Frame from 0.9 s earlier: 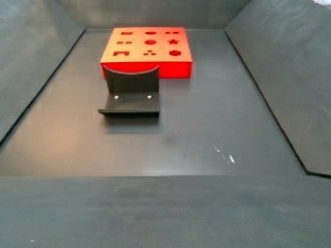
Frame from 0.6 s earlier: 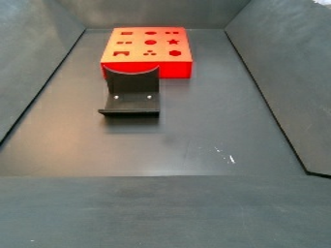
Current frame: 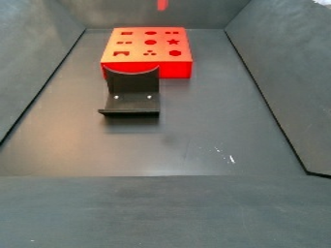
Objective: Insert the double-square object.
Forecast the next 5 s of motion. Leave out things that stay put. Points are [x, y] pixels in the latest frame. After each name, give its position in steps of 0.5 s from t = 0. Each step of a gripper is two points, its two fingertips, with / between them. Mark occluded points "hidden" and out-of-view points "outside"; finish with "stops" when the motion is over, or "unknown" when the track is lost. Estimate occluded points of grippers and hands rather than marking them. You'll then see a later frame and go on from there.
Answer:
red double-square peg: [162, 2] [150, 5] [146, 7] [141, 8] [134, 10] [130, 12] [127, 15] [124, 16] [122, 17] [122, 20] [122, 23]
robot gripper: outside outside outside outside outside outside [125, 10]/[126, 7] [124, 10]/[124, 7] [121, 11]/[122, 8] [120, 15]/[121, 11] [120, 19]/[122, 16]

